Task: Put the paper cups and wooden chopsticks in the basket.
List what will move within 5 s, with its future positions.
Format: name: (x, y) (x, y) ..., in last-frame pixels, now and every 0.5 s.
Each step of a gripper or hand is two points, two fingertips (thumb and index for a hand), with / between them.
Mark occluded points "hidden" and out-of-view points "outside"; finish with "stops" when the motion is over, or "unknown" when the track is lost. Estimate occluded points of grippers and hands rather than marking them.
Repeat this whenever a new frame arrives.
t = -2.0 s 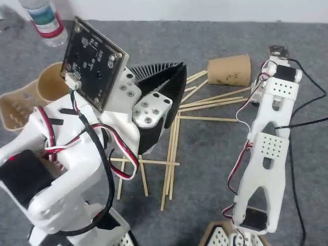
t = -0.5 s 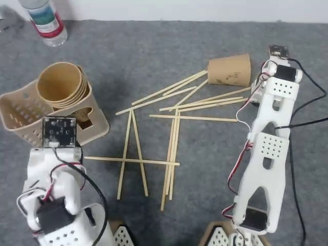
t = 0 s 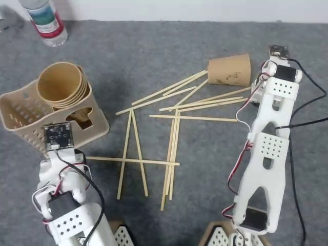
brown paper cup: (230, 71) (230, 71) (230, 71) (230, 71) (228, 68) (217, 63) (212, 61) (223, 58) (211, 51) stops
right gripper: (256, 98)/(266, 100) (282, 69)/(294, 71) (260, 73)/(274, 70) (247, 74)/(260, 69) (238, 76)/(251, 70) (220, 72)/(233, 65) (212, 65)/(224, 56) (223, 70)/(236, 63) (230, 70)/(244, 62) (229, 69)/(243, 59) (225, 61)/(244, 50)

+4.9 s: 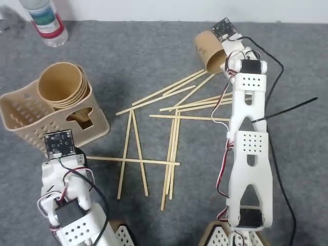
brown paper cup: (211, 52) (216, 48) (210, 46) (203, 47) (194, 48) (195, 47) (171, 60) (80, 118) (54, 99) (62, 90) (65, 78)
right gripper: (225, 61)/(243, 51) (223, 60)/(245, 48) (213, 54)/(237, 39) (207, 51)/(225, 40) (201, 49)/(208, 44) (200, 43)/(204, 40) (179, 54)/(184, 49) (99, 108)/(103, 103) (70, 91)/(75, 86) (76, 83)/(81, 78) (75, 73)/(81, 68)
human hand: outside (247, 245)/(250, 239) (235, 245)/(238, 234) (223, 244)/(231, 232) (221, 244)/(232, 231) outside outside outside outside outside outside

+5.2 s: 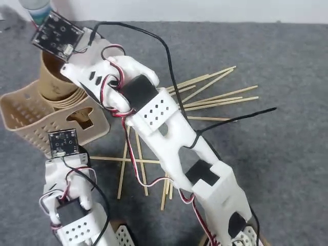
brown paper cup: (65, 73) (66, 69) (66, 69) (64, 70) (60, 80) (59, 83) stops
right gripper: (73, 68)/(79, 63) (91, 61)/(108, 45) (102, 61)/(117, 46) (96, 63)/(111, 49) (92, 56)/(109, 42) (150, 59)/(166, 47) (212, 71)/(224, 60) (226, 99)/(231, 85) (214, 105)/(217, 90) (215, 113)/(218, 97) (217, 121)/(218, 104)

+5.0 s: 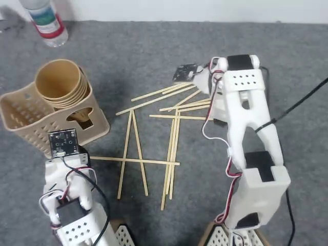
wooden chopstick: (168, 165) (168, 165) (168, 165) (168, 165) (168, 165) (168, 165) (168, 165) (161, 163) (154, 161) (154, 148) (156, 126)
wooden chopstick: (132, 160) (132, 160) (132, 160) (132, 160) (132, 160) (132, 160) (132, 160) (132, 160) (131, 160) (128, 156) (123, 151)
wooden chopstick: (172, 151) (172, 151) (172, 151) (172, 151) (172, 151) (172, 151) (172, 151) (166, 150) (159, 149) (158, 147) (158, 145)
wooden chopstick: (175, 155) (175, 155) (175, 155) (175, 155) (175, 155) (175, 155) (175, 155) (169, 153) (161, 150) stops
left gripper: (70, 159)/(75, 159) (70, 130)/(96, 134) (124, 125)/(147, 132) (155, 119)/(174, 125) (163, 128)/(180, 134) (164, 131)/(181, 136) (165, 130)/(181, 136) (169, 129)/(180, 133) (168, 128)/(173, 130) (167, 116)/(171, 118) (169, 97)/(172, 99)
right gripper: (217, 121)/(218, 104) (235, 128)/(245, 122) (232, 138)/(244, 137) (234, 140)/(246, 140) stops

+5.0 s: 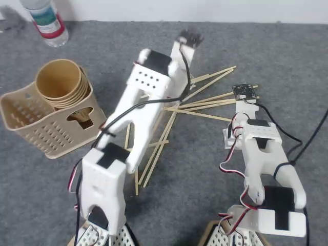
wooden chopstick: (156, 126) (156, 110) hidden hidden hidden hidden (39, 98) stops
wooden chopstick: (123, 151) (125, 177) (124, 182) stops
left gripper: (169, 97)/(172, 99) (154, 51)/(159, 52) (82, 16)/(85, 16) (0, 38)/(0, 37) (0, 43)/(1, 41) (30, 68)/(37, 67) (60, 93)/(73, 94) (89, 112)/(106, 114) (118, 127)/(136, 131) (121, 133)/(139, 136) (126, 136)/(140, 138)

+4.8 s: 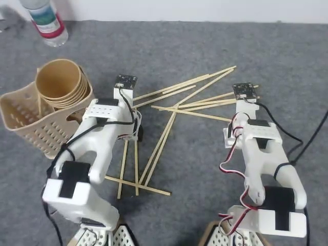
wooden chopstick: (125, 155) (129, 155) (129, 155) (130, 154) (132, 154) hidden hidden hidden hidden hidden (45, 104)
wooden chopstick: (124, 182) (124, 183) (116, 202) stops
left gripper: (123, 136)/(140, 139) (132, 135)/(140, 137) (133, 135)/(137, 136) (137, 134)/(141, 136) (141, 134)/(145, 135) (118, 108)/(122, 109) (75, 65)/(81, 66) (33, 22)/(40, 23) (5, 46)/(6, 47) (0, 65)/(0, 65) (0, 73)/(0, 70)

